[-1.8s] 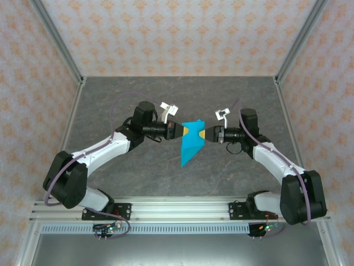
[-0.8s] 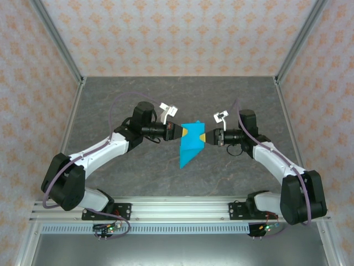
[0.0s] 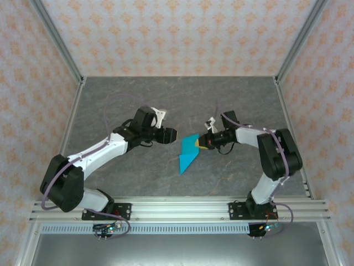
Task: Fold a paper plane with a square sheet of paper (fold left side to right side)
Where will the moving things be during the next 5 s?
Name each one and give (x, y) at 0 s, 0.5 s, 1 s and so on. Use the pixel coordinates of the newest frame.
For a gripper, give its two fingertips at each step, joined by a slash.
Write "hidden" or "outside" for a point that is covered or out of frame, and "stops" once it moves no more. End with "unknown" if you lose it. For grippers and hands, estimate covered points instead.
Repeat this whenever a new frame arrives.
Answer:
robot's left gripper: (167, 133)/(176, 135) (181, 156)/(191, 163) (185, 157)/(195, 164) (184, 160)/(190, 164) (187, 161)/(188, 162) (191, 160)/(191, 160) (195, 158)/(195, 158) (194, 156)/(194, 155) stops
robot's right gripper: (196, 145)/(196, 145) (196, 144)/(196, 144) (196, 147)/(196, 147) (195, 147)/(195, 147) (196, 146)/(197, 147) (214, 125)/(224, 130) (207, 146)/(216, 150) (196, 149)/(203, 152) (194, 148)/(201, 152) stops

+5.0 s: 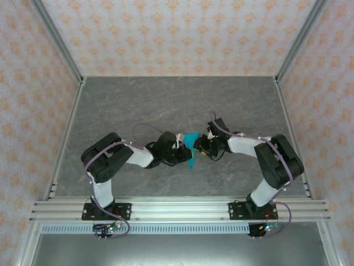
robot's left gripper: (192, 156)/(193, 156) (189, 155)/(192, 154) (186, 153)/(190, 152) (188, 154)/(188, 154) (189, 153)/(189, 153) (191, 151)/(191, 151) (193, 153)/(193, 153) (193, 154)/(193, 154) (193, 155)/(194, 154) (192, 152)/(195, 151) (187, 149)/(189, 148)
robot's right gripper: (194, 148)/(199, 151) (194, 148)/(199, 151) (194, 148)/(199, 151) (191, 144)/(196, 147) (189, 140)/(194, 143) (196, 139)/(201, 143) (195, 142)/(199, 146) stops

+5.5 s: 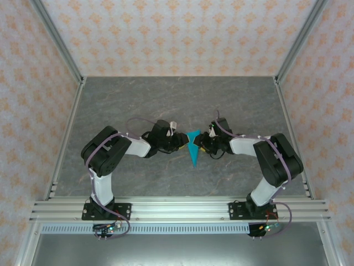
robot's right gripper: (194, 143)/(199, 147) (194, 143)/(199, 147) (194, 143)/(199, 147) (194, 142)/(199, 146) (194, 133)/(202, 140) (191, 134)/(199, 141) (190, 134)/(198, 140) (190, 134)/(198, 141) (190, 135)/(198, 141) (189, 134)/(198, 140) (192, 132)/(195, 134)

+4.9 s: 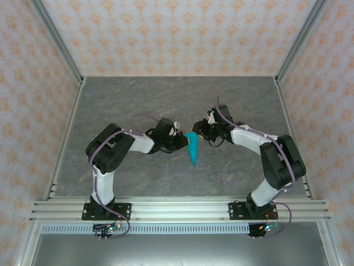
robot's left gripper: (189, 144)/(189, 144) (188, 144)/(189, 144) (188, 144)/(189, 144) (188, 144)/(189, 144) (188, 144)/(189, 144) (181, 144)/(185, 142) (188, 157)/(193, 156) (190, 161)/(196, 160) (193, 161)/(198, 160) (193, 163)/(197, 162) (194, 165)/(197, 164)
robot's right gripper: (193, 130)/(196, 133) (190, 138)/(192, 139) (191, 139)/(193, 140) (192, 141)/(193, 141) stops

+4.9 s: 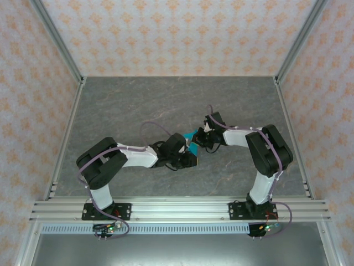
robot's left gripper: (194, 164)/(197, 164) (194, 165)/(196, 165) (194, 166)/(195, 166) (195, 166)/(195, 166) (193, 167)/(195, 167) (196, 161)/(199, 160) (195, 161)/(198, 160) (195, 161)/(198, 161) (199, 157)/(202, 157) (197, 158)/(200, 158) (196, 159)/(198, 159)

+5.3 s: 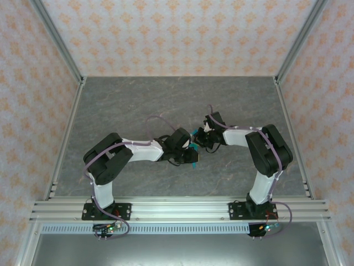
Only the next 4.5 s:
robot's right gripper: (193, 142)/(193, 142) (193, 142)/(193, 142) (200, 133)/(200, 133) (194, 146)/(195, 146) (193, 145)/(194, 145) (194, 142)/(195, 142) (195, 137)/(195, 137) (196, 130)/(197, 130) (201, 123)/(202, 123) (192, 143)/(193, 143)

